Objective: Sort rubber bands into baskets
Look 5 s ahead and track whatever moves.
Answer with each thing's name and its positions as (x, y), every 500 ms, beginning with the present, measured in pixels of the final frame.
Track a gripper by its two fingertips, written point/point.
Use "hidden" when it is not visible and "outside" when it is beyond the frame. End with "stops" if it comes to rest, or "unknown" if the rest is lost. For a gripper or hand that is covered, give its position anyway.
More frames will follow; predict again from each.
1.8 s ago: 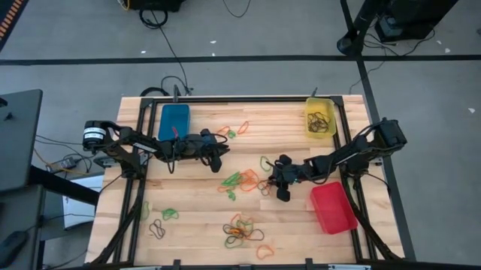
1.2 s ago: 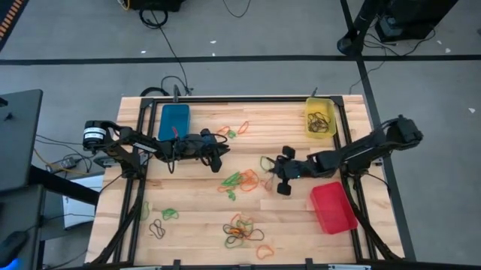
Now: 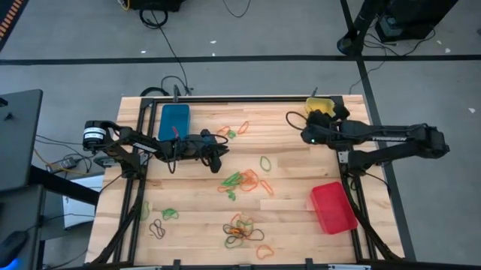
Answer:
black rubber band: (157, 229) (157, 229) (157, 229) (157, 229) hidden hidden hidden hidden hidden (234, 178) (239, 171)
robot's left gripper: (228, 148)/(229, 151) (228, 147)/(229, 150) (225, 161)/(226, 163) (203, 183)/(203, 184) (177, 214)/(180, 218) (164, 234)/(169, 238) (159, 231)/(165, 234) (169, 232)/(169, 232) (196, 203)/(196, 203) (229, 177)/(229, 177) (243, 162)/(243, 162)
robot's right gripper: (318, 114)/(318, 114) (320, 113)/(324, 111) (290, 128)/(294, 123) (278, 140)/(281, 135) (261, 146)/(263, 141) (254, 139)/(256, 133) (254, 137)/(256, 131) (254, 138)/(256, 132) (250, 171)/(248, 165) (251, 180)/(249, 170) (249, 164)/(248, 153)

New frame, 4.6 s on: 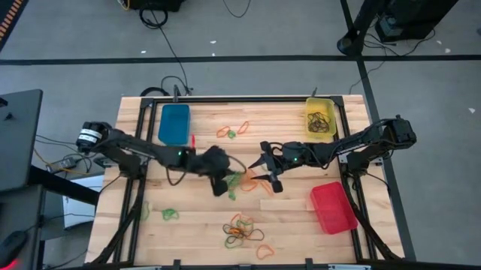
black rubber band: (234, 178) (240, 169) (246, 160) (251, 153) (252, 153) (261, 140) hidden hidden hidden hidden hidden
robot's left gripper: (235, 172)/(235, 172) (244, 161)/(244, 161) (248, 154)/(248, 154) (250, 147)/(250, 148) (251, 146)/(251, 147) (244, 150)/(245, 153) (235, 165)/(235, 168) (227, 166)/(228, 169) (225, 167)/(227, 170) (224, 169)/(226, 172) (222, 199)/(222, 202)
robot's right gripper: (251, 178)/(248, 168) (249, 162)/(248, 151) (248, 160)/(247, 150) (246, 154)/(246, 150) (245, 149)/(245, 148) (259, 133)/(259, 133) (297, 107)/(298, 107) (315, 108)/(316, 107) (310, 119)/(316, 115) (299, 133)/(306, 127) (274, 154)/(276, 146)

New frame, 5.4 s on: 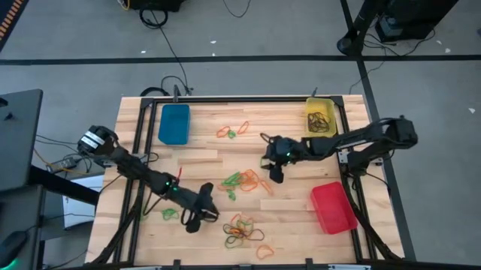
black rubber band: (232, 232) (232, 232) (233, 232) (233, 232) (230, 221) (228, 216) (226, 217) (225, 216) (225, 216) (224, 215) (221, 211)
orange rubber band: (236, 231) (236, 231) (236, 231) (236, 231) (233, 219) (231, 211) (229, 207) stops
robot's left gripper: (219, 215)/(218, 219) (225, 222)/(224, 226) (233, 226)/(231, 231) (232, 226)/(232, 227) (229, 217)/(229, 217) (226, 214)/(226, 214) (218, 216)/(218, 219) (213, 214)/(213, 219) (216, 212)/(216, 218) (216, 214)/(216, 215) (213, 205)/(213, 205)
robot's right gripper: (261, 168)/(263, 159) (258, 175)/(259, 166) (258, 180)/(259, 171) (259, 185)/(259, 175) (259, 185)/(259, 175) (250, 194)/(249, 184) (251, 193)/(250, 183) (250, 192)/(249, 182) (250, 192)/(250, 182) (249, 188)/(249, 178) (249, 187)/(249, 177)

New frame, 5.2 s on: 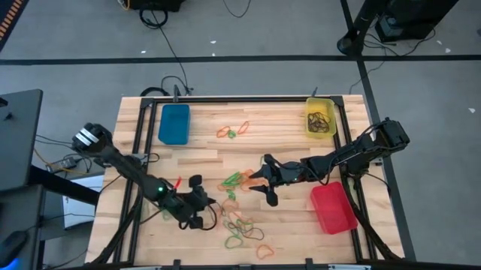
black rubber band: (219, 208) (226, 195) (234, 191) (239, 187) (249, 179) (259, 171) hidden hidden hidden hidden hidden
orange rubber band: (228, 205) (224, 201) (227, 200) (230, 197) (234, 197) (237, 197) stops
robot's left gripper: (216, 201)/(216, 201) (229, 187)/(229, 187) (238, 182)/(238, 182) (239, 182)/(239, 182) (238, 179)/(238, 186) (234, 179)/(235, 185) stops
robot's right gripper: (249, 189)/(249, 178) (249, 192)/(247, 180) (242, 193)/(241, 179) (235, 190)/(235, 183) (247, 172)/(247, 172) (263, 164)/(263, 164) (261, 183)/(261, 183) (262, 156)/(262, 155) (295, 117)/(296, 117) (310, 113)/(311, 112) (317, 119)/(323, 115)

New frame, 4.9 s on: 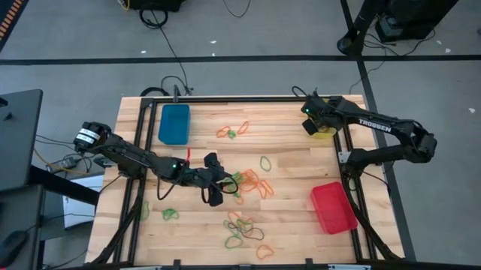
long black rubber band: (247, 231) (247, 231) (247, 231) (247, 231) (247, 230) (249, 228) (258, 207) (274, 171) hidden hidden hidden
robot's left gripper: (232, 176)/(233, 183) (230, 177)/(231, 183) (232, 177)/(233, 183) (237, 181)/(239, 187) (239, 185)/(241, 191) (239, 195)/(240, 202) stops
robot's right gripper: (320, 118)/(326, 114) (288, 143)/(292, 138) (265, 198)/(264, 191) (261, 227)/(258, 220) (255, 234)/(252, 228) (261, 226)/(261, 226) (268, 193)/(268, 193) (282, 163)/(282, 163) (311, 121)/(311, 121) (327, 103)/(328, 103) (325, 108)/(331, 105)

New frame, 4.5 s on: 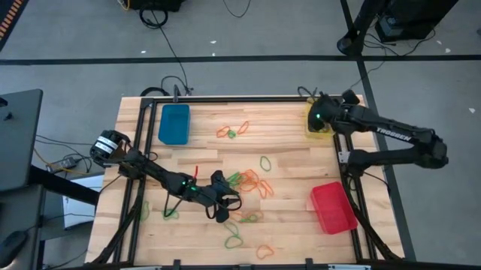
robot's left gripper: (239, 194)/(240, 200) (237, 194)/(238, 200) (237, 193)/(238, 199) (237, 192)/(238, 198) (236, 189)/(238, 195) (236, 189)/(237, 195) (237, 186)/(238, 192) (239, 170)/(241, 175) stops
robot's right gripper: (327, 103)/(328, 103) (325, 108)/(331, 105) (301, 132)/(305, 127) (276, 158)/(278, 152) (269, 158)/(271, 152) (266, 161)/(268, 156) (270, 162)/(270, 162) (292, 180)/(292, 179) (326, 189)/(326, 189) (335, 192)/(336, 187) (308, 193)/(309, 187)

